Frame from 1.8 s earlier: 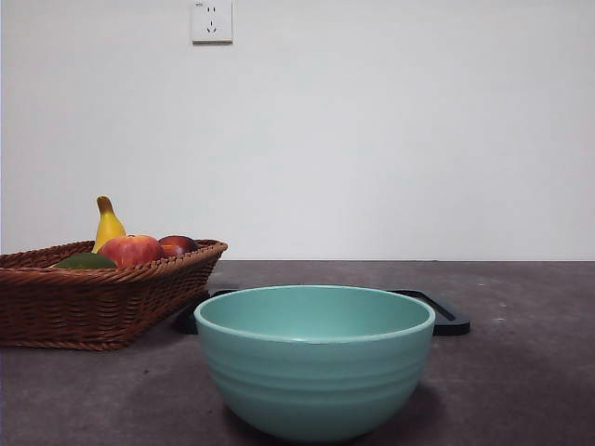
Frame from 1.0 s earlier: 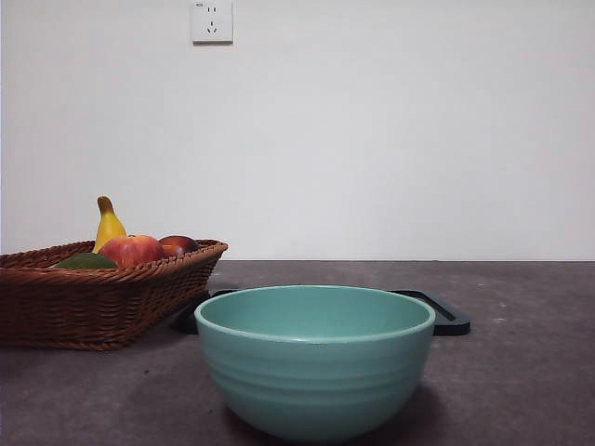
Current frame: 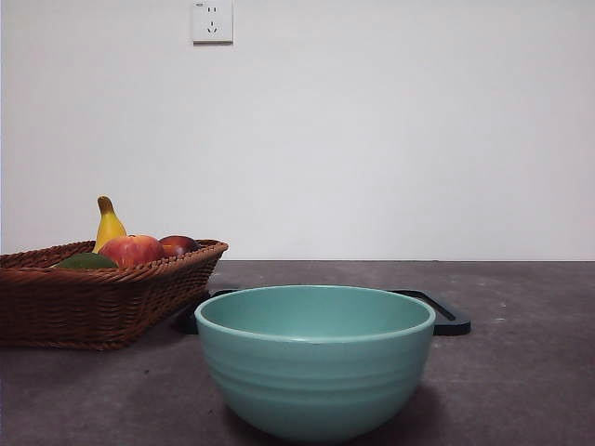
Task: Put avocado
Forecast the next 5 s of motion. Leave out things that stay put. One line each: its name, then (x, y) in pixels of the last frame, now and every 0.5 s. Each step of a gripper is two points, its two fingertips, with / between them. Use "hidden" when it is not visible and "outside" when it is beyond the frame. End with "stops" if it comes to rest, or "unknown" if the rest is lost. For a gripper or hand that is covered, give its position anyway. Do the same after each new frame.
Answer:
green avocado: (86, 276) (86, 276) (86, 276) (83, 277) (80, 274) (112, 196) (200, 142) (276, 235) (312, 334) (315, 352) (319, 349)
left gripper: outside (24, 171)/(90, 147) (38, 225)/(104, 212) (46, 284)/(110, 281) (52, 296)/(106, 293) (85, 212)/(141, 205) (165, 161)/(235, 144) (240, 258)/(309, 251) (279, 344)/(346, 353) (290, 328)/(368, 337) (262, 215)/(329, 198)

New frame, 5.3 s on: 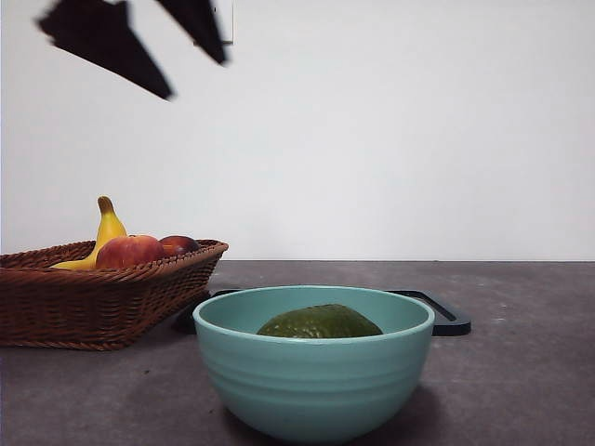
green avocado: (319, 349) (319, 349) (319, 349) (319, 348) (311, 310) (292, 219) (309, 264) (313, 277) stops
teal bowl: (313, 361) (313, 361) (313, 361) (314, 360) (307, 321) (290, 222) (309, 267) (313, 281) stops
left gripper: (170, 97)/(223, 62) (55, 110)/(101, 31) (33, 105)/(73, 14) (33, 105)/(73, 14) (33, 105)/(73, 14) (33, 105)/(73, 14) (33, 105)/(73, 14) (33, 105)/(73, 14) (33, 105)/(73, 14) (39, 96)/(71, 22) (46, 83)/(68, 33)
right gripper: outside (514, 54)/(559, 123) (395, 199)/(445, 233) (352, 301)/(392, 302) (354, 285)/(367, 280) (337, 201)/(345, 200) (348, 249)/(354, 249) (352, 228)/(368, 230) (410, 74)/(438, 88) (476, 12)/(497, 32) (532, 4)/(542, 26)

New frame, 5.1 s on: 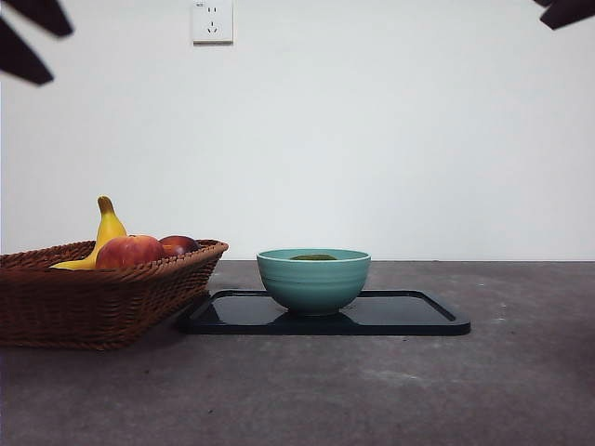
left gripper: (47, 82)/(68, 34) (54, 66)/(62, 55) outside outside outside outside outside outside outside outside outside

